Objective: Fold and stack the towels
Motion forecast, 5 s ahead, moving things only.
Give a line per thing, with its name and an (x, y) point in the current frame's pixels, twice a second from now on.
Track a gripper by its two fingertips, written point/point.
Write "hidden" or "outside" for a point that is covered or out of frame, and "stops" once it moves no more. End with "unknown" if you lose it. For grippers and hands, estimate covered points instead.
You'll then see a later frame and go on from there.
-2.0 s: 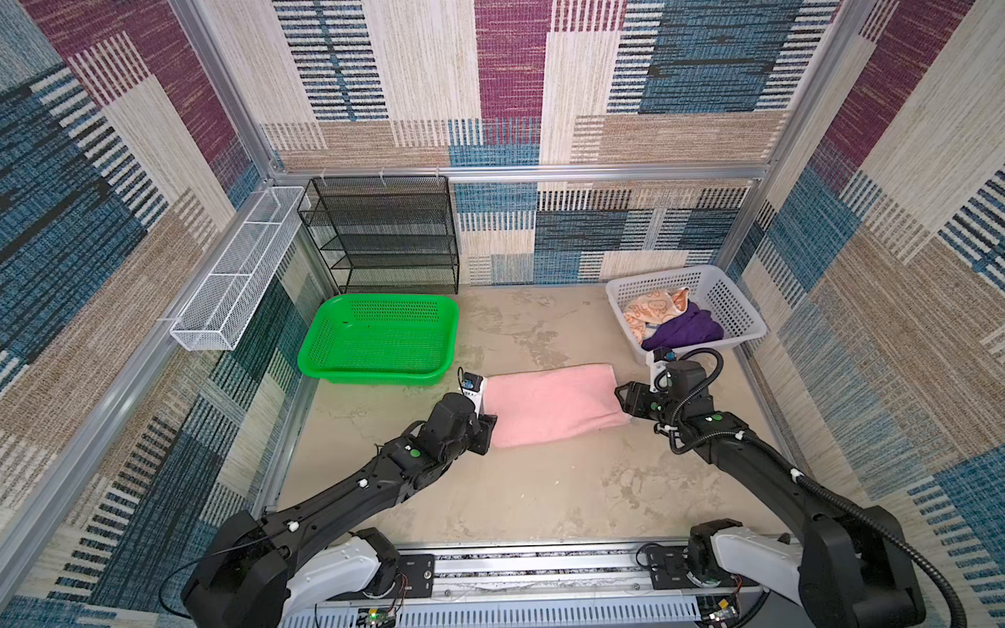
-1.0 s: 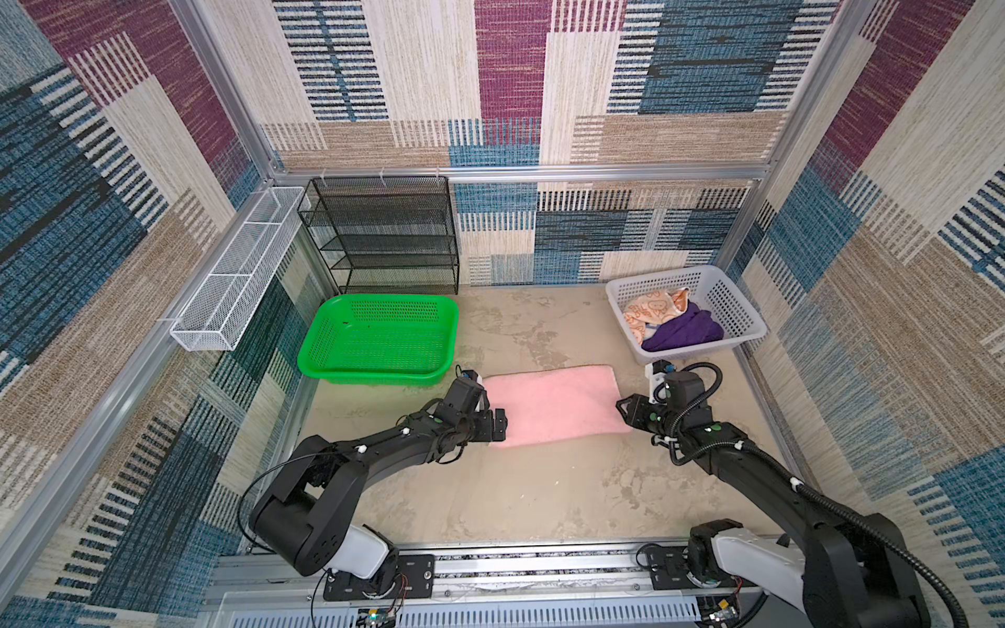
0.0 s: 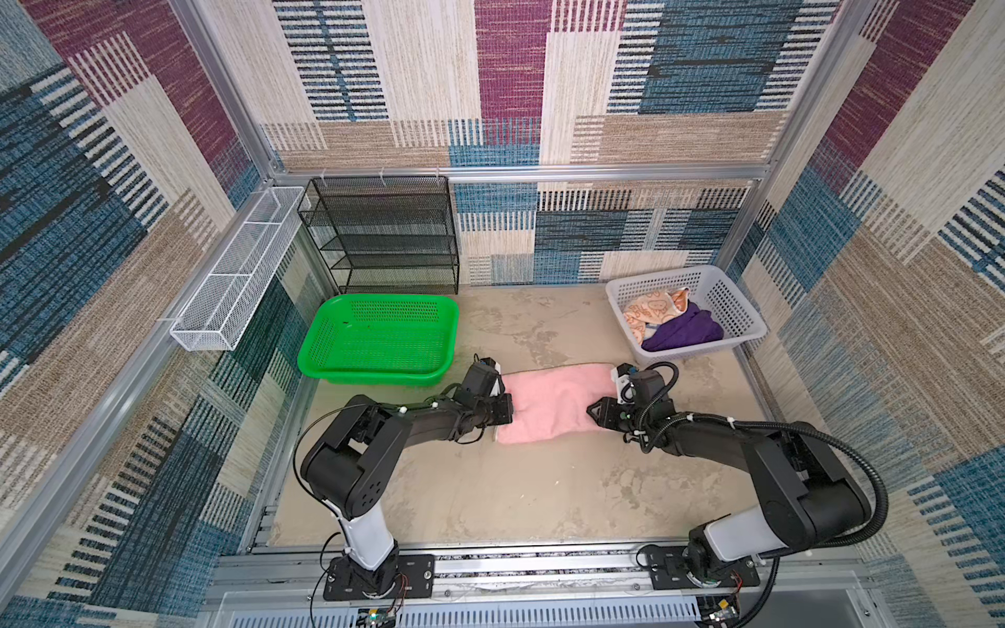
pink towel: (554, 403) (521, 374) (466, 334) (438, 323) (431, 330) (414, 335) (394, 344) (386, 345) stops
robot's left gripper: (509, 409)/(511, 409) (482, 345)/(484, 345) (435, 296)/(438, 296) (390, 294)/(393, 295) (372, 308)/(374, 309) (359, 326)/(361, 327) (352, 330)/(354, 331) (327, 316)/(362, 327) (370, 301)/(405, 312) (431, 313)/(472, 321) (490, 355)/(525, 363)
robot's right gripper: (588, 409)/(598, 412) (605, 383)/(630, 387) (603, 393)/(631, 398) (600, 395)/(628, 399) (600, 396)/(628, 400) (599, 396)/(628, 400) (597, 392)/(626, 397) (594, 390)/(623, 394) (593, 386)/(623, 390) (601, 359)/(636, 362) (653, 301)/(692, 314)

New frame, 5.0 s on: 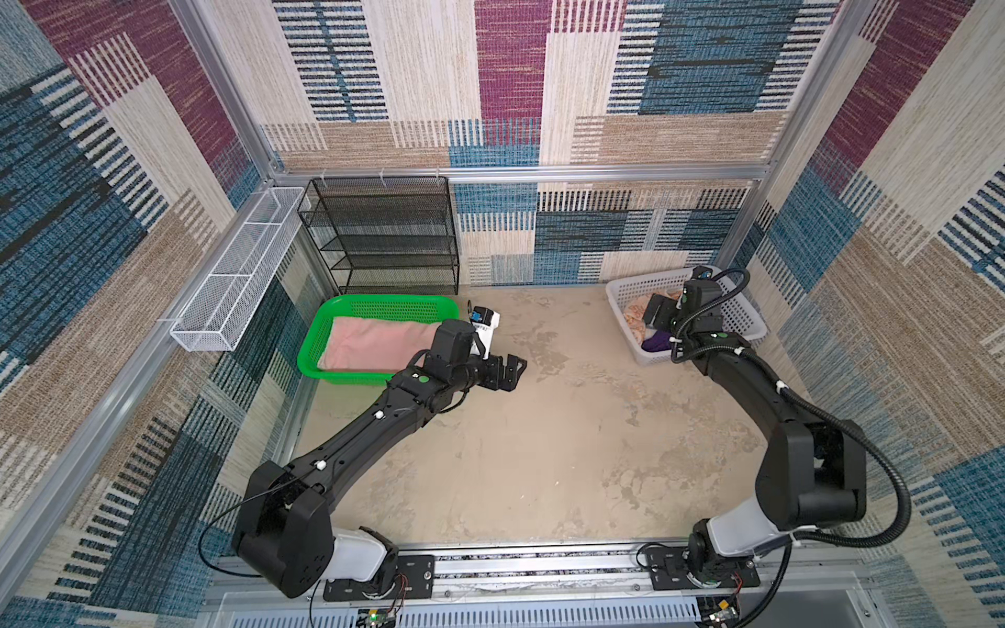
orange rabbit-print towel: (653, 309) (653, 309) (652, 309) (647, 317) (626, 346) (598, 382) (588, 389) stops
robot's left gripper: (490, 355)/(525, 363) (513, 365)/(545, 375) (509, 374)/(544, 384) (514, 375)/(544, 385) (507, 373)/(536, 384) (487, 371)/(518, 382) (478, 376)/(508, 387) (482, 379)/(508, 391) (500, 384)/(524, 398) (522, 439)/(535, 452) (519, 438)/(528, 448)
robot's right gripper: (653, 301)/(692, 314) (667, 299)/(690, 310) (678, 302)/(678, 303) (670, 277)/(671, 277) (614, 316)/(615, 316) (543, 383)/(544, 382) (518, 390)/(539, 382) (515, 366)/(540, 356) (553, 364)/(582, 359) (583, 369)/(615, 366) (586, 369)/(619, 366)

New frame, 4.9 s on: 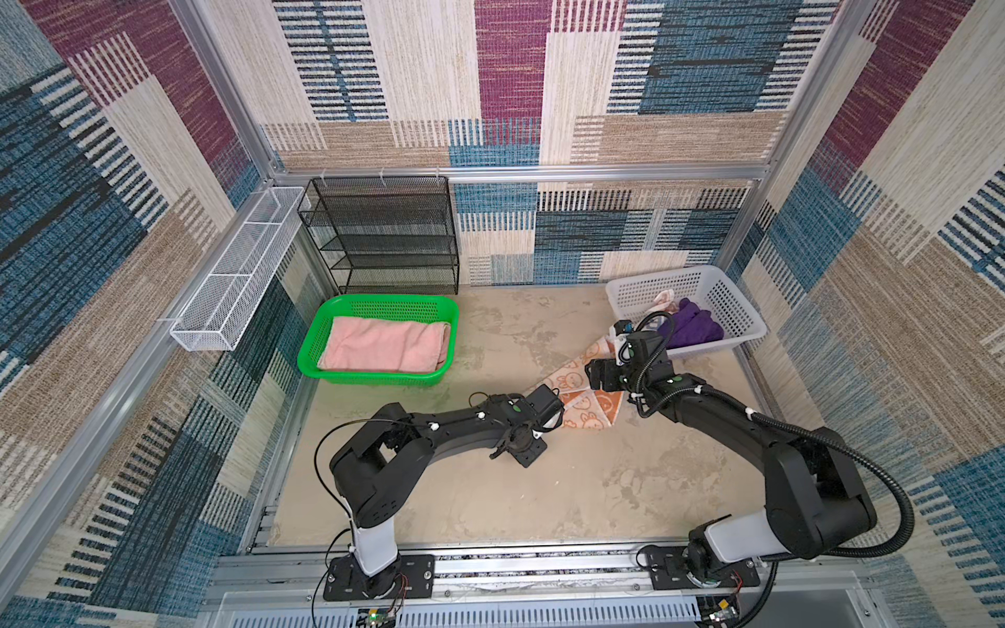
orange rabbit-print towel: (586, 392) (586, 392) (586, 392) (584, 394) (564, 404) (551, 410) (551, 403) (551, 402) (559, 353) (561, 355) (560, 380)
robot's left gripper: (520, 441)/(528, 450) (520, 425)/(534, 439) (523, 434)/(529, 439) (528, 423)/(529, 425) (523, 392)/(525, 393) (520, 385)/(521, 386) (514, 370)/(516, 371) (506, 372)/(508, 373) (502, 329)/(504, 329) (497, 291)/(499, 292) (494, 308)/(496, 310)
robot's right gripper: (586, 368)/(618, 366) (586, 370)/(618, 367) (587, 370)/(619, 368) (584, 370)/(615, 364) (559, 386)/(580, 364) (541, 398)/(551, 386) (549, 397)/(554, 392) (553, 393)/(554, 392) (581, 314)/(582, 313) (622, 269)/(623, 269) (647, 291)/(648, 290)

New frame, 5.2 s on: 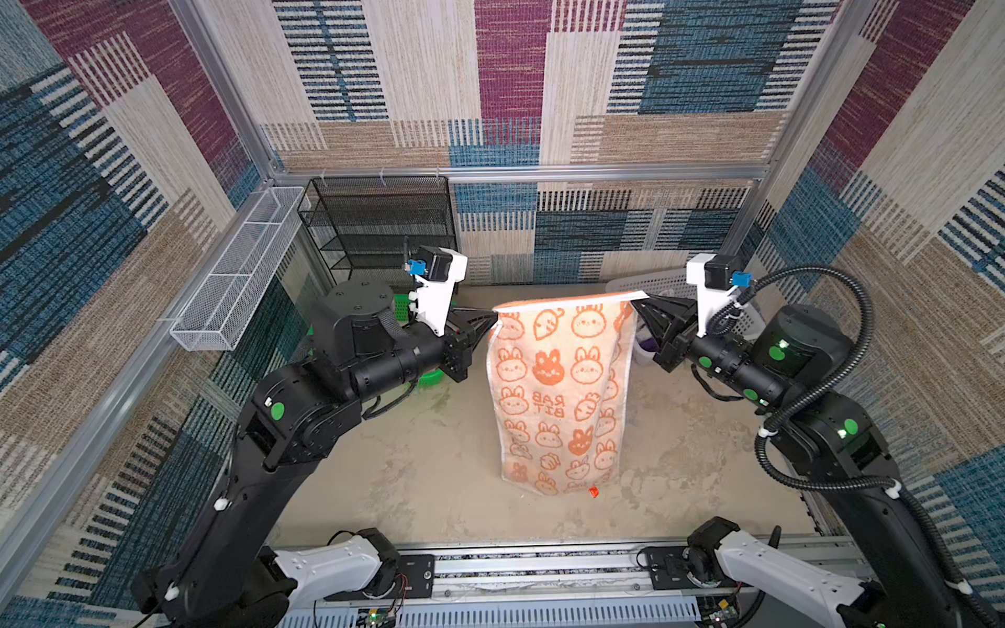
orange rabbit-print towel: (559, 389) (542, 389) (534, 385) (534, 391) (537, 403) stops
robot's left gripper: (491, 312)/(493, 314) (490, 297)/(492, 297) (488, 316)/(489, 316) (490, 329)/(492, 330) (488, 386)/(490, 386) (493, 414)/(495, 414) (488, 430)/(490, 430) (469, 432)/(498, 440) (463, 403)/(495, 408) (468, 388)/(499, 391) (473, 375)/(501, 376)
robot's right gripper: (637, 295)/(637, 295) (601, 295)/(602, 295) (581, 321)/(582, 321) (587, 335)/(588, 334) (585, 395)/(585, 395) (587, 426)/(587, 426) (591, 439)/(604, 439) (581, 414)/(607, 413) (574, 381)/(597, 381) (564, 368)/(580, 369) (575, 365)/(576, 365)

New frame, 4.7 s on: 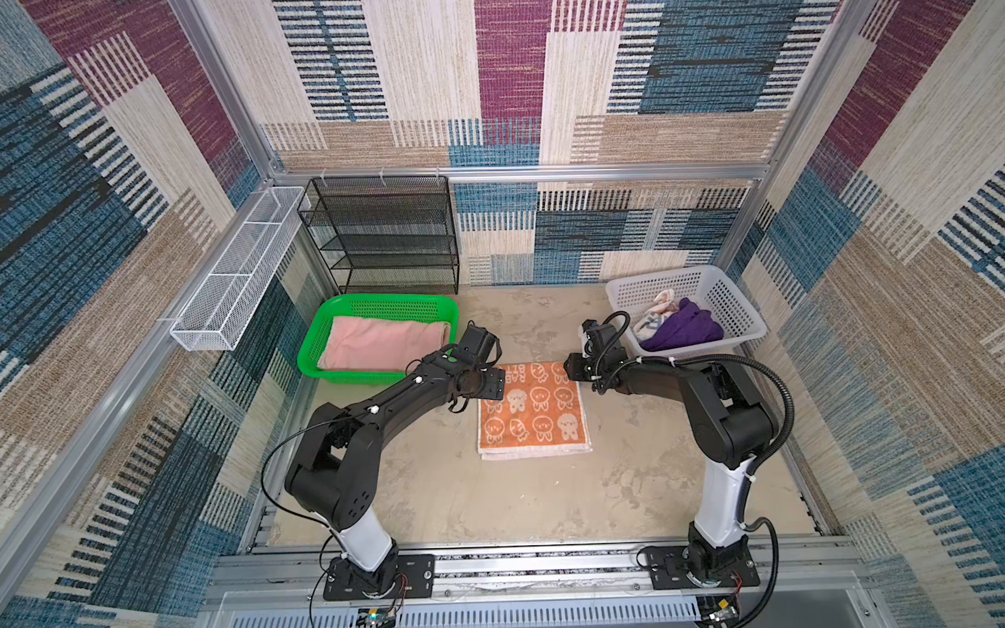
robot's left gripper: (469, 384)/(500, 386) (474, 370)/(501, 371) (481, 369)/(499, 369) (492, 366)/(493, 366) (496, 351)/(497, 351) (493, 339)/(495, 339) (492, 363)/(494, 363) (494, 403)/(496, 404) (471, 408)/(507, 416) (478, 403)/(512, 406) (492, 406)/(514, 408)
robot's right gripper: (566, 365)/(579, 366) (577, 366)/(577, 366) (581, 369)/(582, 369) (581, 368)/(582, 368) (584, 358)/(585, 358) (589, 338)/(590, 338) (592, 363)/(592, 363) (594, 405)/(595, 405) (597, 404)/(607, 404) (577, 402)/(587, 401) (576, 414)/(581, 414)

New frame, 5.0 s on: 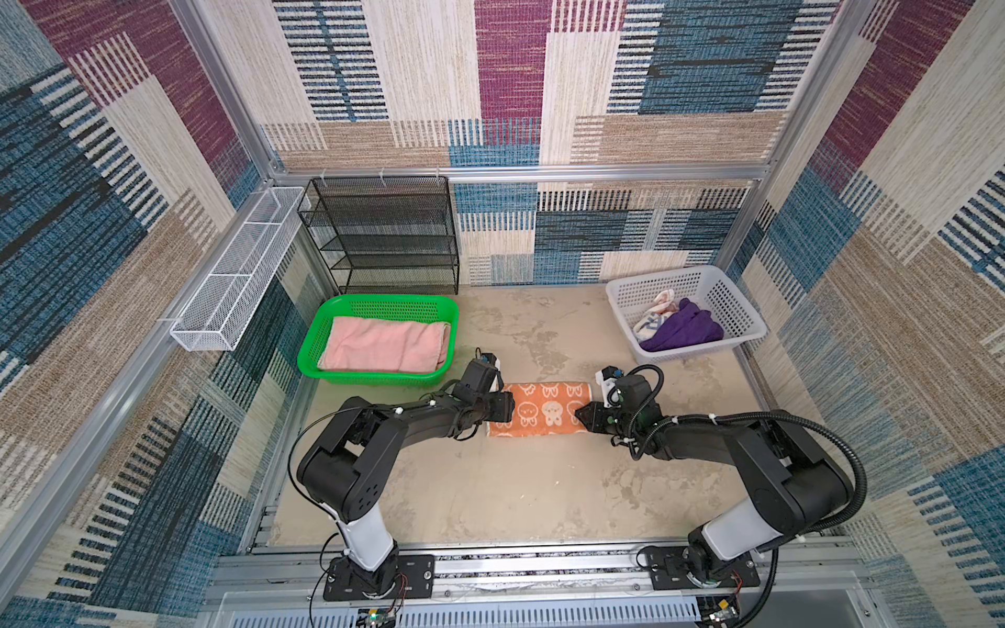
orange rabbit-print towel: (542, 410) (546, 408) (535, 399) (483, 366) (438, 338) (417, 340) (399, 347) stops
robot's left gripper: (492, 406)/(514, 408) (514, 407)/(517, 408) (501, 382)/(504, 382) (449, 337)/(452, 337) (396, 310)/(399, 311) (379, 314)/(381, 315) (356, 321)/(375, 330) (346, 309)/(382, 321) (397, 329)/(436, 338) (467, 368)/(504, 383) (495, 378)/(529, 393)
robot's right gripper: (576, 414)/(581, 414) (574, 412)/(579, 412) (579, 398)/(601, 400) (585, 403)/(613, 405) (584, 409)/(611, 411) (581, 411)/(609, 412) (576, 409)/(603, 410) (574, 409)/(601, 409) (571, 403)/(600, 403) (569, 392)/(601, 391) (581, 351)/(618, 352)

